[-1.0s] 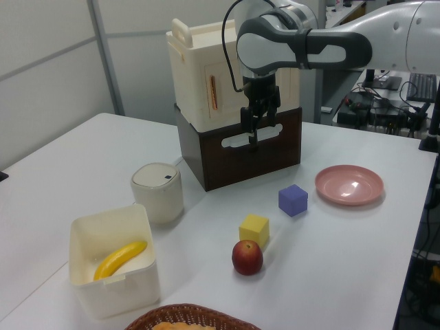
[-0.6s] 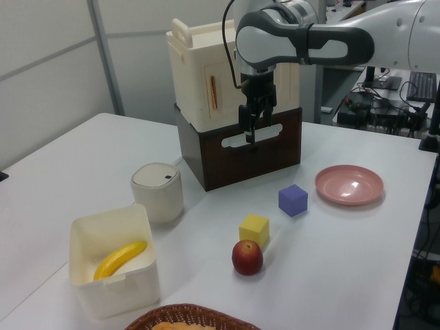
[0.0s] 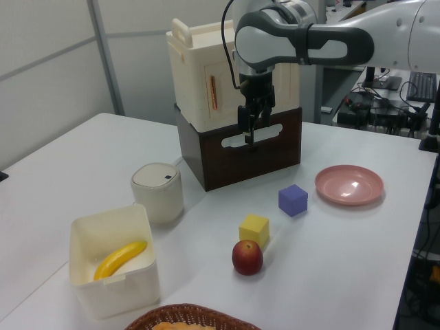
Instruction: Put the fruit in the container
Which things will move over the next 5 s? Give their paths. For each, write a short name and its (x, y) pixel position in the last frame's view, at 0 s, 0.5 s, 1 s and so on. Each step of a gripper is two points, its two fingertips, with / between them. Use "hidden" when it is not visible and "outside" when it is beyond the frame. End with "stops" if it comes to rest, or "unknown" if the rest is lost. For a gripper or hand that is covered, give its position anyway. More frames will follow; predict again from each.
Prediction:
red apple: (247, 257) (247, 257) (247, 257) (247, 257) (247, 257) (247, 256) (235, 242) (198, 217) (135, 211) (108, 264) (105, 283)
gripper: (265, 127)/(249, 143) (257, 142)/(243, 159) (255, 176)/(244, 195) (251, 207)/(242, 228) (253, 234)/(246, 257) (255, 241)/(251, 262) (247, 234)/(243, 253) (217, 203)/(207, 221) (154, 198)/(131, 210) (168, 191)/(139, 206) (222, 162)/(202, 182)

